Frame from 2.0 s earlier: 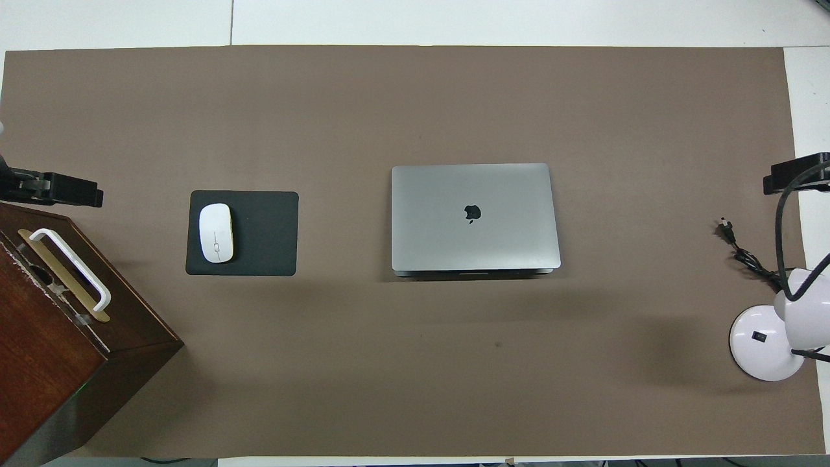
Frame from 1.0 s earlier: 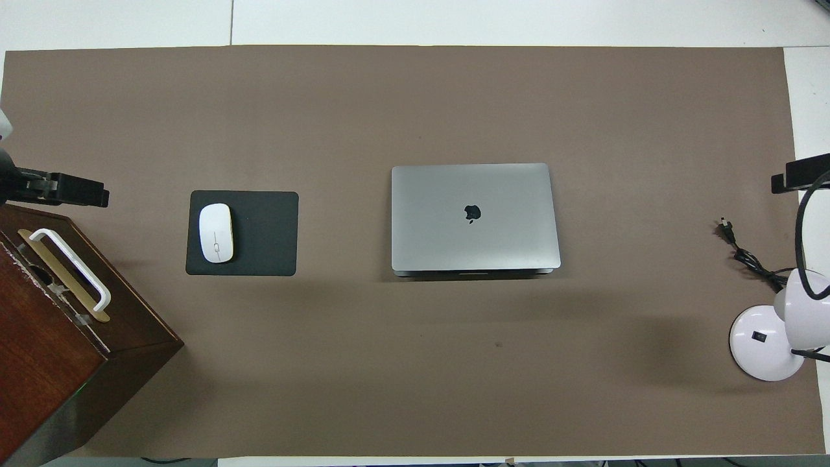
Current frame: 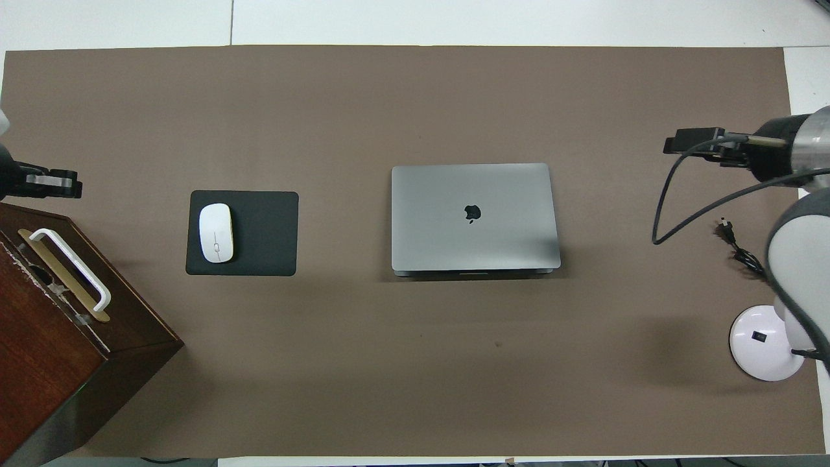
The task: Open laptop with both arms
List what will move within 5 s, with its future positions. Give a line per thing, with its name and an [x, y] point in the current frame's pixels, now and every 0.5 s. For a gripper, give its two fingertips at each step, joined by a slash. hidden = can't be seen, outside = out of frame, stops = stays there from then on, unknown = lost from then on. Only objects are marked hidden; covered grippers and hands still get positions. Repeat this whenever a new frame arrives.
robot's left gripper: [72, 188]/[71, 188] [151, 193]/[151, 193] [219, 231]/[218, 231] [263, 237]/[262, 236] [295, 240]/[295, 240] [342, 252]/[342, 252] [370, 262]/[370, 262] [385, 253]/[385, 253] [393, 254]/[392, 253] [397, 253]/[397, 252] [401, 255]/[401, 255]
robot's right gripper: [726, 157]/[672, 145] [650, 173]/[613, 147] [604, 190]/[577, 154] [543, 231]/[522, 195] [523, 263]/[504, 226] [526, 276]/[508, 239] stops

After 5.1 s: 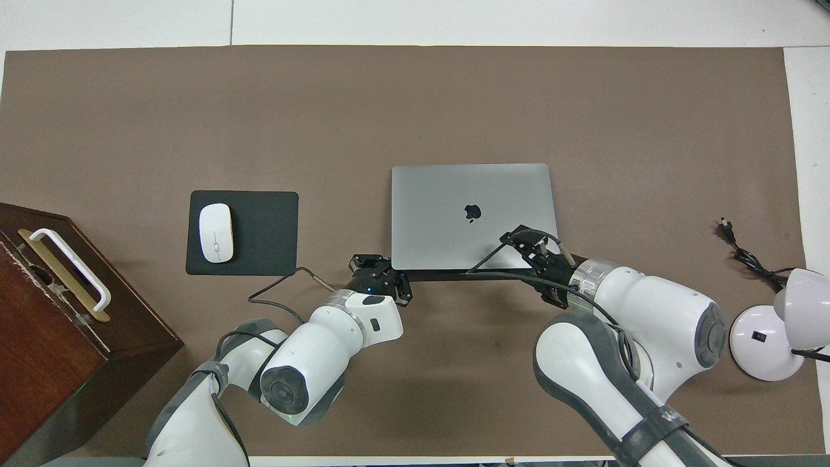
robot's right gripper: [524, 274]/[504, 238] [523, 271]/[504, 235] [522, 272]/[503, 236] [520, 271]/[501, 234] [519, 267]/[499, 231] [514, 257]/[496, 220] [509, 241]/[491, 203] [503, 217]/[486, 178] [498, 191]/[482, 150] [509, 157]/[495, 113] [522, 136]/[510, 90]

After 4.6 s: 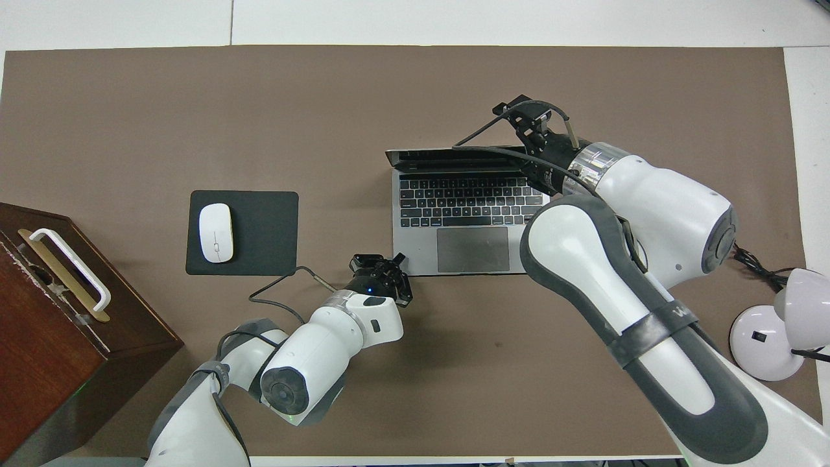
robot's left gripper: [402, 255]/[401, 255] [402, 255]/[402, 255] [402, 255]/[401, 255] [403, 249]/[403, 249] [382, 238]/[382, 238] [343, 223]/[342, 223] [276, 199]/[276, 199] [164, 203]/[163, 203] [143, 212]/[89, 199] [97, 198]/[25, 196] [77, 207]/[3, 212]
robot's right gripper: [512, 152]/[499, 108] [521, 136]/[510, 90] [482, 142]/[475, 90] [530, 92]/[530, 27] [692, 2]/outside [784, 50]/[718, 31] [786, 189]/[712, 182] [794, 220]/[724, 209] [817, 203]/[743, 200] [829, 206]/[753, 205] outside/[755, 217]

